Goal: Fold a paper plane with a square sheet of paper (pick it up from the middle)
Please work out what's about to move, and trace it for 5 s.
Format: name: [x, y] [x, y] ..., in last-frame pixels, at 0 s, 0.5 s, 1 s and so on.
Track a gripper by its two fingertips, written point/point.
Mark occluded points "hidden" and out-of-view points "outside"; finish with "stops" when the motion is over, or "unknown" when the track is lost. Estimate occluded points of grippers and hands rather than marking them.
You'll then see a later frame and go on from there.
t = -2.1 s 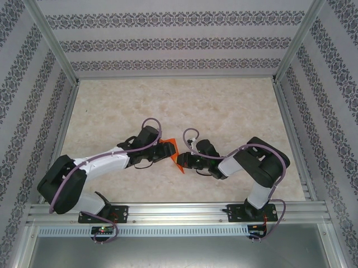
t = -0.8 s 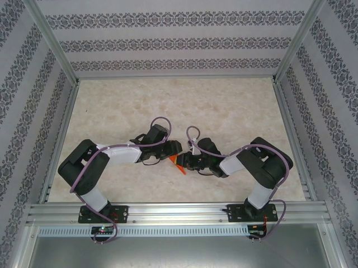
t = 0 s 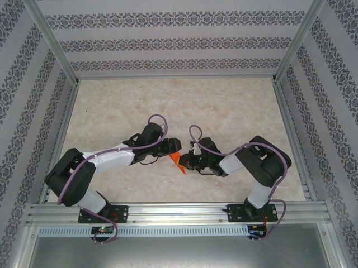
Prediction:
robot's left gripper: [172, 150]/[180, 146] [175, 152]/[183, 149] [176, 153]/[184, 150] stops
robot's right gripper: [177, 163]/[177, 163] [177, 163]/[177, 163] [177, 163]/[177, 163] [180, 165]/[181, 166] [182, 166]/[183, 167] [183, 169]/[186, 170] [180, 166]/[185, 168] [182, 169]/[185, 170] [183, 170]/[185, 170] [181, 162]/[182, 162] [177, 163]/[177, 163]

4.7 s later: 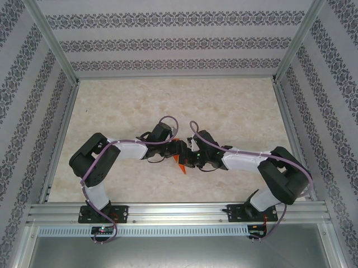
robot's right gripper: [178, 162]/[178, 162] [179, 163]/[179, 163] [182, 167]/[182, 167] [182, 163]/[182, 163] [181, 167]/[181, 167] [183, 169]/[183, 169] [182, 165]/[182, 165] [178, 162]/[178, 162] [181, 165]/[181, 166] stops

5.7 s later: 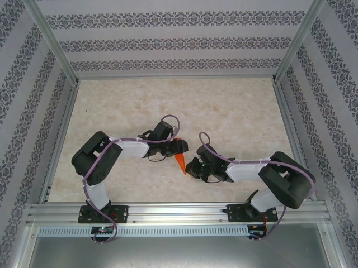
robot's left gripper: [179, 152]/[187, 150] [179, 152]/[187, 150] [179, 152]/[187, 150] [180, 153]/[187, 150] [180, 153]/[187, 150] [180, 153]/[187, 150] [180, 153]/[187, 150] [179, 153]/[188, 150] [178, 155]/[184, 153] [178, 157]/[183, 156] [172, 151]/[177, 149]
robot's right gripper: [185, 172]/[186, 172] [182, 166]/[183, 167] [180, 171]/[181, 171] [185, 175]/[186, 176] [178, 162]/[179, 163] [177, 162]/[178, 163] [178, 163]/[179, 164] [181, 166]/[181, 166] [182, 167]/[182, 167] stops

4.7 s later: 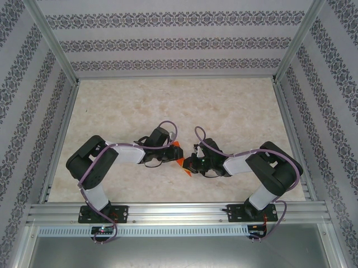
robot's left gripper: [177, 157]/[182, 155] [169, 148]/[174, 146] [160, 141]/[165, 138] [179, 152]/[184, 150] [178, 153]/[183, 152] [178, 153]/[182, 153] [178, 153]/[182, 153] [178, 153]/[182, 153] [178, 154]/[182, 153] [174, 150]/[185, 149] [167, 149]/[181, 149]
robot's right gripper: [182, 168]/[182, 168] [183, 169]/[183, 169] [184, 169]/[184, 169] [183, 169]/[183, 169] [182, 167]/[183, 167] [183, 170]/[183, 170] [188, 176]/[189, 177] [186, 166]/[187, 166] [184, 173]/[185, 174] [195, 161]/[202, 163] [208, 155]/[220, 161]

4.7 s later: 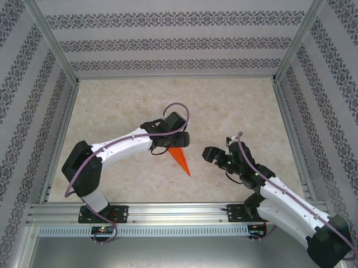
orange folded paper: [179, 157] [180, 158] [180, 159] [179, 159] [178, 159] [178, 159] [178, 159] [178, 159] [178, 160] [181, 155] [187, 148]
robot's left gripper: [171, 142]/[185, 141] [165, 151]/[179, 151] [161, 155]/[172, 154] [158, 158]/[166, 157] [159, 157]/[167, 157] [159, 157]/[167, 157] [158, 158]/[166, 157] [158, 157]/[166, 157] [158, 157]/[166, 157] [158, 154]/[166, 154] [147, 152]/[157, 150]
robot's right gripper: [204, 152]/[215, 158] [204, 156]/[216, 162] [192, 154]/[202, 158] [181, 159]/[189, 161] [177, 157]/[185, 159] [176, 158]/[184, 159] [175, 158]/[183, 159] [174, 162]/[180, 163] [176, 163]/[180, 162] [178, 163]/[179, 162] [190, 152]/[192, 151]

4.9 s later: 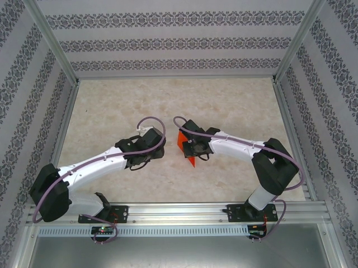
orange folded paper: [187, 147] [188, 152] [187, 151] [187, 150] [186, 150] [188, 148] [187, 145] [185, 141] stops
robot's left gripper: [150, 150]/[159, 148] [144, 152]/[154, 150] [144, 152]/[153, 149] [145, 152]/[154, 150] [145, 152]/[154, 150] [145, 152]/[154, 150] [145, 152]/[154, 150] [145, 152]/[154, 150] [140, 147]/[150, 144] [132, 144]/[150, 139] [128, 143]/[148, 138]
robot's right gripper: [188, 152]/[190, 152] [188, 155]/[192, 155] [188, 155]/[192, 155] [187, 153]/[193, 153] [186, 153]/[192, 153] [186, 150]/[194, 149] [186, 149]/[193, 149] [182, 143]/[190, 144] [189, 116]/[207, 117] [231, 129]/[253, 133] [247, 133]/[268, 139]

